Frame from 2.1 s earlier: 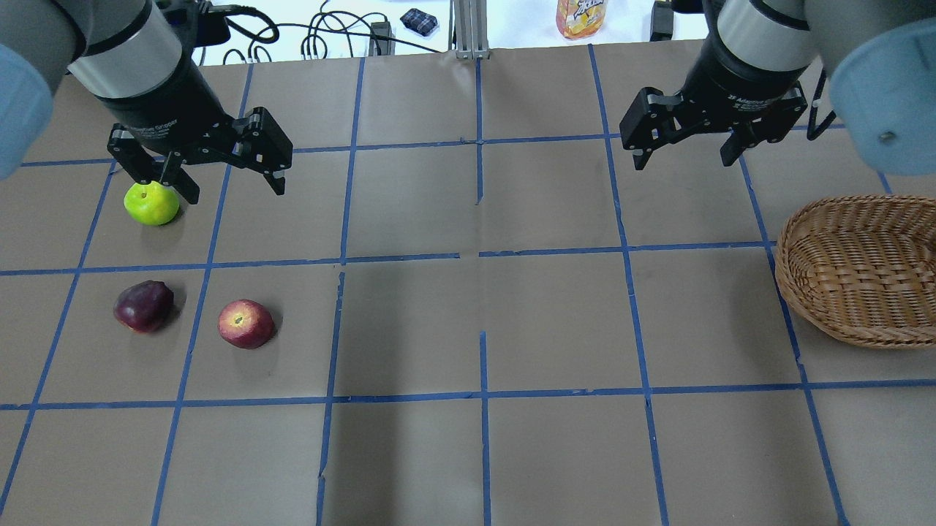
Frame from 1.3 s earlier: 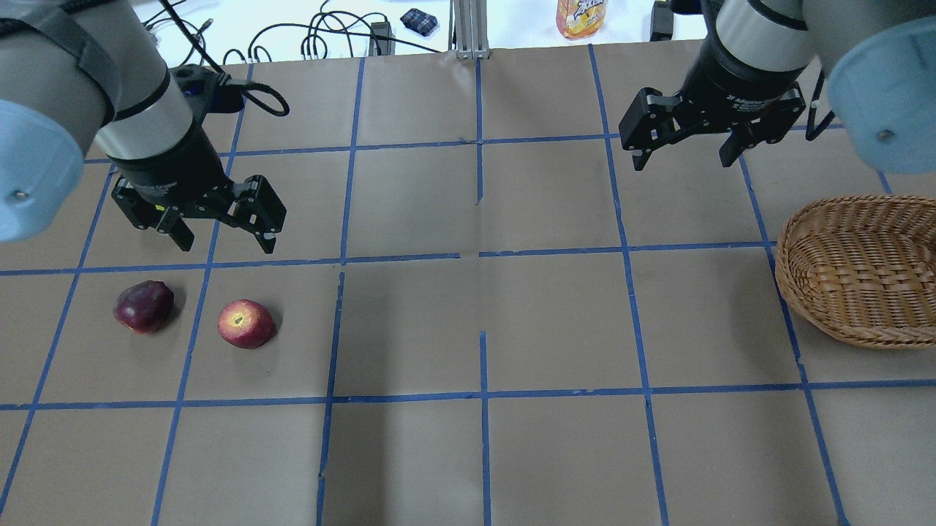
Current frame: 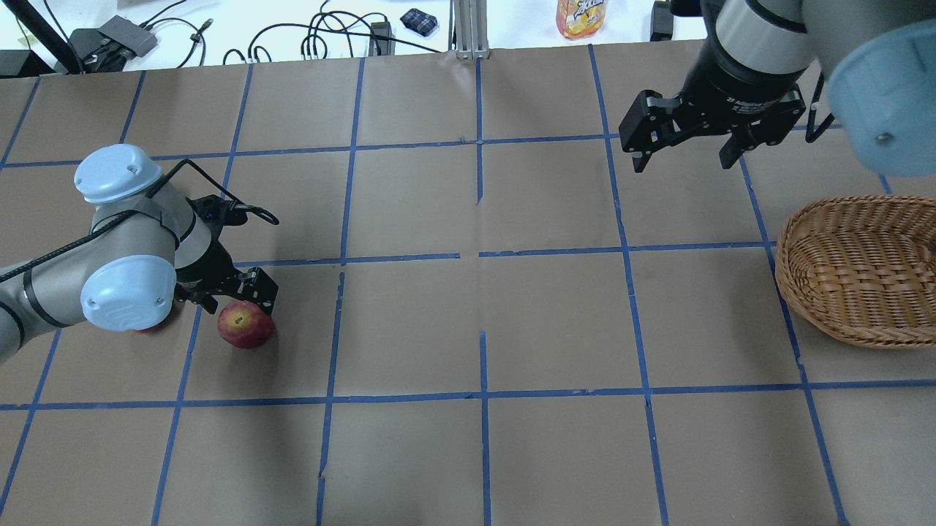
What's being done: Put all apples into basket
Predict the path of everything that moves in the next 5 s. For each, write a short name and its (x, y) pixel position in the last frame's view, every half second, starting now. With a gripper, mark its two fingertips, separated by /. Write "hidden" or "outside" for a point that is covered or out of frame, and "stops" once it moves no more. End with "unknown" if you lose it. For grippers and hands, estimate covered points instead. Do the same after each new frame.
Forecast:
red apple: (246, 324) (244, 324) (325, 316) (417, 307) (482, 298) (486, 291) (487, 288) (487, 288) (488, 287) (489, 287) (497, 278)
robot's left gripper: (217, 309)/(268, 309) (223, 321)/(269, 323) (282, 296)/(325, 298) (424, 292)/(468, 290) (459, 296)/(503, 292) (410, 244)/(464, 233) (208, 214)/(264, 211) (103, 250)/(151, 256) (114, 288)/(157, 295) (120, 304)/(160, 313) (122, 296)/(158, 304)
robot's right gripper: (639, 166)/(719, 163) (639, 168)/(719, 165) (639, 169)/(719, 166) (639, 168)/(719, 165) (638, 168)/(717, 165) (604, 169)/(678, 169) (507, 213)/(568, 214) (477, 256)/(533, 257) (468, 272)/(522, 272) (465, 286)/(517, 286) (470, 280)/(514, 280)

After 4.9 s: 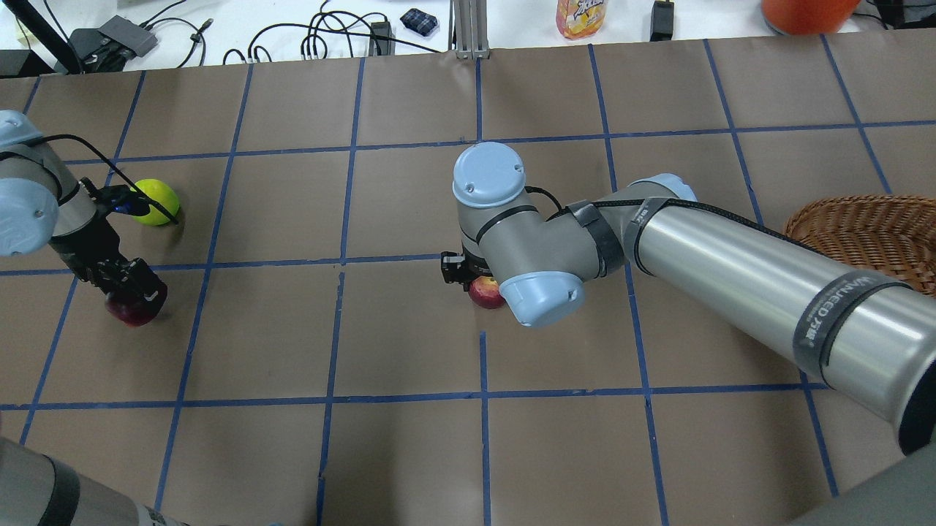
red apple: (490, 286) (564, 227) (736, 213) (850, 241) hidden hidden hidden hidden hidden hidden (826, 248)
dark purple apple: (136, 301) (193, 272) (342, 244) (472, 242) (472, 241) (471, 240) (471, 240) (471, 240) (480, 230) (490, 219) (601, 189)
robot's left gripper: (121, 298)/(157, 307) (173, 268)/(208, 278) (333, 235)/(375, 242) (456, 246)/(502, 248) (444, 233)/(495, 237) (362, 189)/(415, 191) (202, 182)/(251, 193) (126, 180)/(169, 196) (125, 183)/(165, 199) (118, 189)/(158, 203) (128, 197)/(165, 209)
robot's right gripper: (470, 285)/(514, 285) (534, 223)/(582, 223) (725, 209)/(777, 204) (827, 250)/(878, 242) (817, 249)/(877, 237) (684, 226)/(744, 223) (546, 206)/(603, 211) (461, 222)/(513, 230) (450, 243)/(500, 250) (459, 233)/(503, 239) (571, 191)/(623, 197)

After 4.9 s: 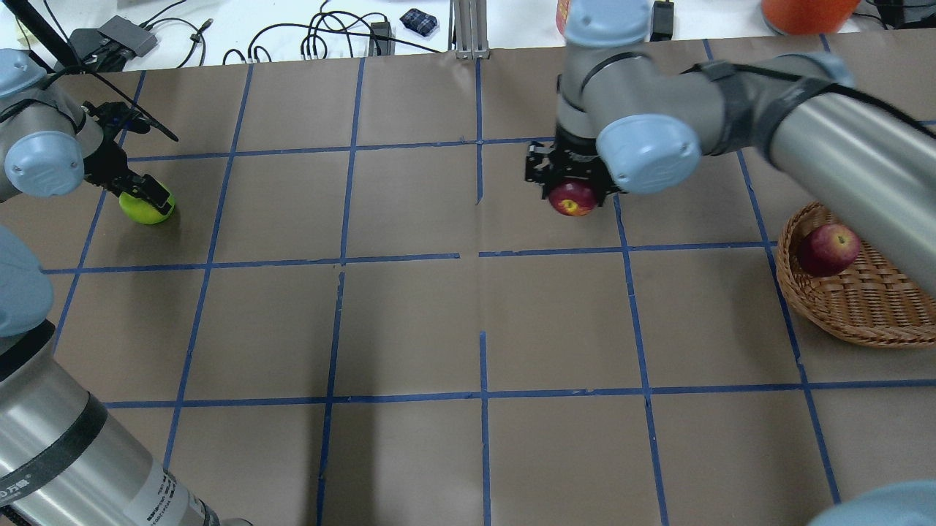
dark purple apple: (575, 191) (769, 172) (891, 192) (890, 228) (880, 240) (880, 240) hidden hidden hidden hidden (880, 240)
green apple: (146, 202) (183, 195) (301, 196) (437, 223) (494, 243) (494, 243) (494, 243) (494, 243) (495, 242) (498, 238) (523, 232)
robot's left gripper: (127, 197)/(165, 209) (142, 193)/(177, 203) (281, 195)/(323, 199) (435, 224)/(480, 219) (457, 233)/(509, 228) (336, 163)/(394, 166) (212, 128)/(285, 136) (204, 147)/(279, 154) stops
robot's right gripper: (547, 196)/(597, 203) (741, 172)/(797, 167) (873, 203)/(922, 189) (865, 242)/(918, 227) (823, 219)/(881, 207) (652, 196)/(712, 196) (515, 197)/(572, 204) (477, 215)/(532, 221) (465, 231)/(517, 234) (474, 239)/(524, 240) (489, 224)/(535, 222)

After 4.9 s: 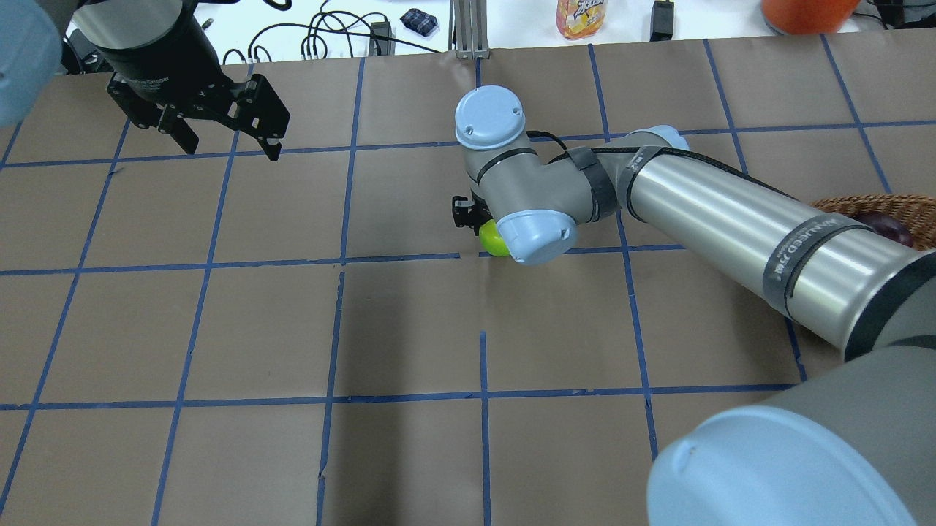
green apple: (500, 234) (670, 218) (839, 203) (930, 204) (928, 225) (927, 241) stops
robot's right gripper: (484, 230)/(529, 229) (612, 182)/(663, 172) (833, 187)/(887, 170) (926, 223)/outside (935, 233)/outside outside (880, 153)/outside (696, 154)/(781, 159) (647, 166)/(732, 174) stops

